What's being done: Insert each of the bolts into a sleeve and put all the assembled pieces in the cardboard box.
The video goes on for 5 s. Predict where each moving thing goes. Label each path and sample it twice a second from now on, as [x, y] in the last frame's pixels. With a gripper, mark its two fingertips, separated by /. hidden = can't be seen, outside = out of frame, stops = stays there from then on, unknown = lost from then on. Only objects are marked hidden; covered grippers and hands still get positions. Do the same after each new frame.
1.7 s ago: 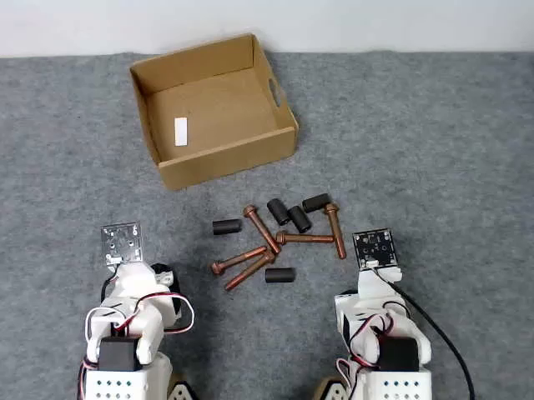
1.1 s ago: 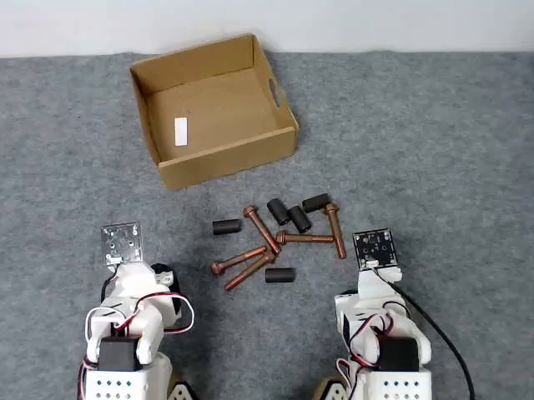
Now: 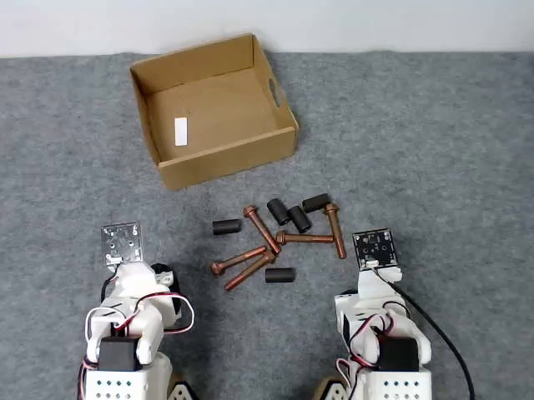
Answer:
black sleeve: [279, 212] [279, 212] [279, 212] [279, 212] [279, 212] [279, 212] [278, 212] [273, 213] [268, 212] stops
right gripper: [347, 294]/[354, 292] [350, 287]/[357, 285] [353, 280]/[360, 278] [351, 252]/[359, 252] [328, 239]/[342, 235] [305, 227]/[325, 221] [291, 223]/[313, 214] [286, 222]/[304, 215] [292, 212]/[307, 206] [309, 203]/[325, 197] [333, 229]/[351, 226]

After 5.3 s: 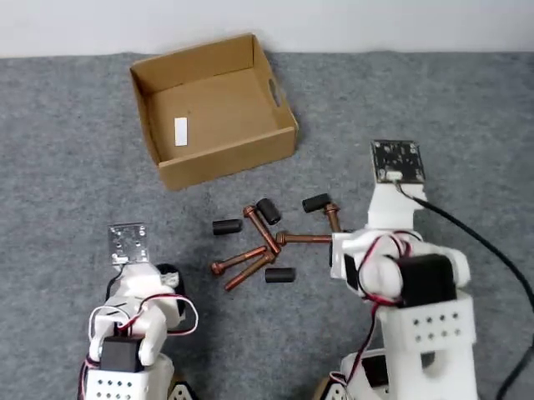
black sleeve: hidden hidden [384, 272] [385, 271] [385, 271] [385, 271] [385, 271] [385, 271] [385, 271] [385, 271] [368, 270]
copper bolt: [262, 229] [262, 229] [262, 229] [262, 229] [262, 229] [262, 229] [262, 229] [261, 229] [259, 230] [258, 232] [250, 231]
left gripper: [163, 266]/[169, 267] [163, 262]/[170, 263] [163, 259]/[170, 260] [159, 242]/[166, 243] [177, 224]/[185, 226] [221, 219]/[233, 221] [239, 222]/[258, 220] [242, 225]/[263, 220] [242, 224]/[263, 219] [245, 222]/[260, 219] [238, 219]/[251, 217]
right gripper: [347, 244]/[366, 243] [358, 255]/[378, 257] [368, 266]/[389, 271] [373, 270]/[395, 277] [374, 269]/[395, 277] [374, 269]/[395, 277] [374, 269]/[395, 277] [374, 269]/[395, 277] [374, 269]/[395, 277] [374, 269]/[395, 277] [357, 270]/[378, 274]

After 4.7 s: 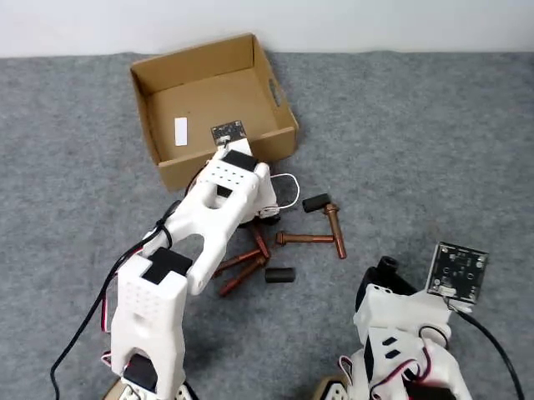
black sleeve: [385, 271] [357, 270] [328, 269] [302, 270] [283, 271] [271, 270] [276, 261] [278, 262] [293, 256] [294, 217] [277, 162]
copper bolt: [257, 233] [244, 229] [232, 226] [240, 233] [253, 241] [254, 243] [262, 249] [272, 259] [294, 253] [294, 213] [277, 159]
left gripper: [247, 222]/[259, 219] [232, 217]/[246, 216] [216, 213]/[233, 214] [222, 220]/[241, 221] [232, 228]/[252, 229] [233, 229]/[253, 230] [245, 239]/[265, 242] [253, 249]/[280, 268] [225, 244]/[262, 263] [195, 238]/[230, 249] [179, 240]/[203, 247]
right gripper: [374, 269]/[395, 277] [346, 271]/[367, 273] [318, 273]/[338, 269] [293, 276]/[311, 267] [276, 278]/[292, 265] [265, 277]/[280, 262] [269, 269]/[285, 254] [271, 266]/[287, 251] [285, 260]/[304, 247] [284, 222]/[305, 212] [267, 166]/[287, 158]

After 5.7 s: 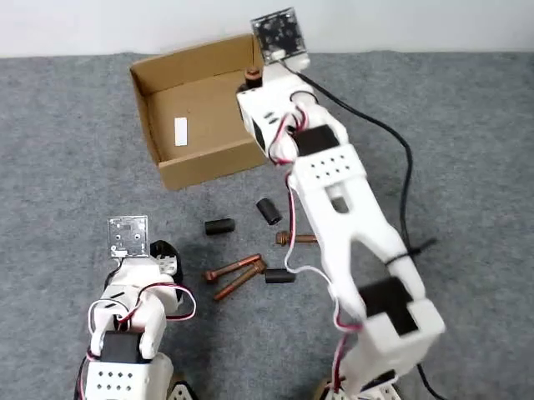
black sleeve: [254, 85] [239, 108] [225, 130] [214, 142] [205, 147] stops
copper bolt: [254, 82] [238, 105] [222, 127] [211, 139] [204, 144] stops
right gripper: [244, 88]/[263, 82] [266, 111]/[288, 105] [289, 134]/[314, 128] [303, 164]/[328, 158] [310, 198]/[335, 193] [313, 204]/[331, 193] [316, 210]/[327, 194] [317, 213]/[324, 196] [313, 210]/[320, 196] [308, 203]/[318, 193] [314, 212]/[331, 208]

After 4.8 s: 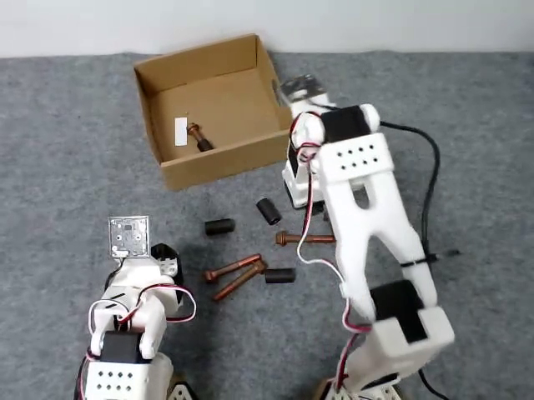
left gripper: [157, 246]/[164, 247] [157, 246]/[164, 247] [157, 246]/[164, 247] [162, 244]/[169, 245] [189, 233]/[196, 235] [215, 230]/[223, 233] [251, 216]/[262, 218] [290, 217]/[305, 217] [317, 226]/[336, 224] [323, 227]/[340, 225] [326, 215]/[338, 214]
right gripper: [308, 198]/[324, 193] [323, 235]/[341, 231] [339, 272]/[359, 270] [346, 276]/[367, 277] [347, 269]/[369, 272] stops

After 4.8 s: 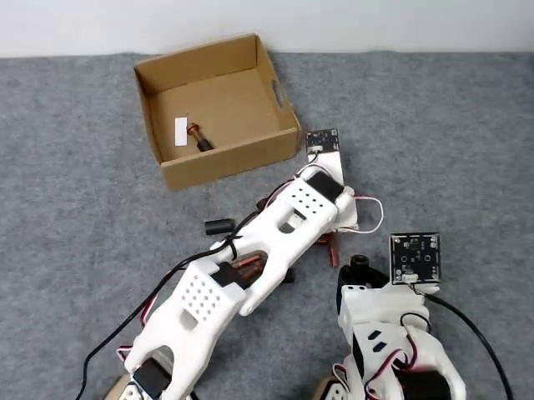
black sleeve: [359, 268] [357, 268] [346, 270] [334, 273] [316, 280] [299, 287] [297, 287] [297, 288] [295, 289] [293, 290] [291, 292]
copper bolt: [331, 238] [329, 206] [298, 153] [267, 192] [272, 218] [276, 243] [279, 252] [292, 250] [293, 260] [291, 273] [290, 286]
left gripper: [325, 226]/[336, 225] [321, 188]/[334, 187] [288, 132]/[303, 130] [255, 171]/[272, 169] [256, 198]/[274, 199] [258, 226]/[276, 229] [261, 234]/[280, 236] [273, 233]/[292, 236] [277, 245]/[296, 250] [277, 260]/[297, 268] [278, 275]/[298, 286]
right gripper: [347, 268]/[369, 271] [345, 269]/[367, 271] [334, 272]/[356, 271] [322, 276]/[344, 274] [306, 285]/[327, 279] [290, 293]/[310, 284] [288, 294]/[308, 285] [288, 294]/[308, 285] [287, 296]/[307, 286] [286, 297]/[305, 287] [285, 299]/[304, 288]

